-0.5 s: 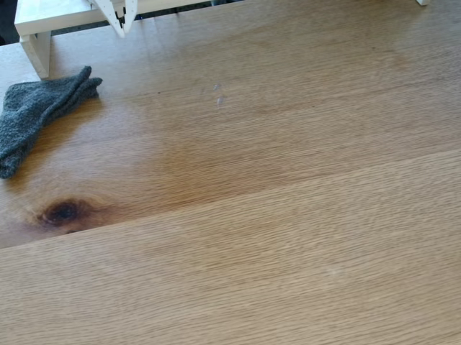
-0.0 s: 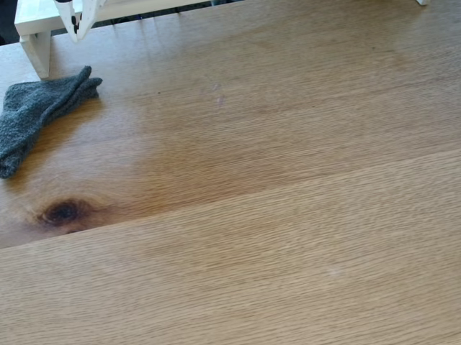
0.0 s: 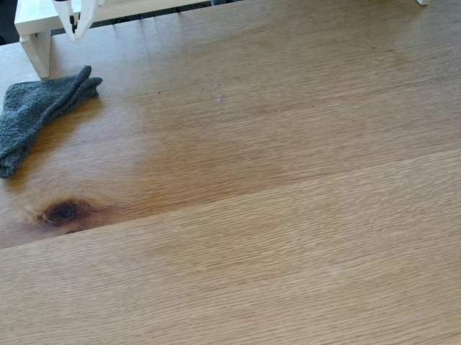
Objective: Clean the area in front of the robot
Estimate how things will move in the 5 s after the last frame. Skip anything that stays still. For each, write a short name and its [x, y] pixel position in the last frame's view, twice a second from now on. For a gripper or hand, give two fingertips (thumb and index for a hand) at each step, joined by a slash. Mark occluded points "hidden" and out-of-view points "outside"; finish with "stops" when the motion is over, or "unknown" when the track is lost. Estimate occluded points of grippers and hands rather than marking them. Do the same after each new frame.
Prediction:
dark grey cloth: [39, 112] [39, 112] [39, 112] [38, 112] [37, 112] [47, 102] [115, 93] [183, 84] [203, 88] [199, 100] [194, 112]
white robot gripper: [73, 42]/[78, 40] [47, 68]/[70, 60] [20, 95]/[61, 81] [2, 116]/[52, 99] [30, 97]/[40, 98] [32, 73]/[44, 75] [98, 66]/[109, 63] [163, 58]/[174, 52] [181, 67]/[191, 59] [174, 83]/[185, 75] [167, 99]/[179, 91]
human hand: outside outside outside [302, 10]/[294, 7] [321, 3]/[314, 0] outside outside outside outside outside [393, 1]/[439, 15]

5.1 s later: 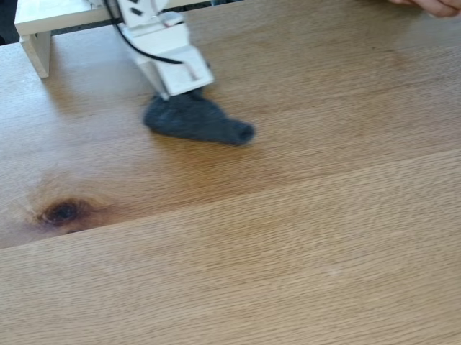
dark grey cloth: [194, 114] [191, 110] [189, 106] [170, 103] [91, 105] [37, 104] [30, 104] [22, 105] stops
white robot gripper: [166, 101]/[178, 93] [161, 99]/[173, 92] [157, 98]/[168, 91] [139, 93]/[151, 87] [72, 76]/[85, 75] [28, 71]/[40, 73] [64, 69]/[73, 69] [101, 67]/[106, 65] [120, 56]/[124, 53] [127, 41]/[131, 38] [129, 38]/[133, 34]
human hand: [393, 1]/[439, 15] [404, 2]/[441, 13] [416, 2]/[442, 11] [425, 3]/[443, 9] outside outside outside outside outside outside outside

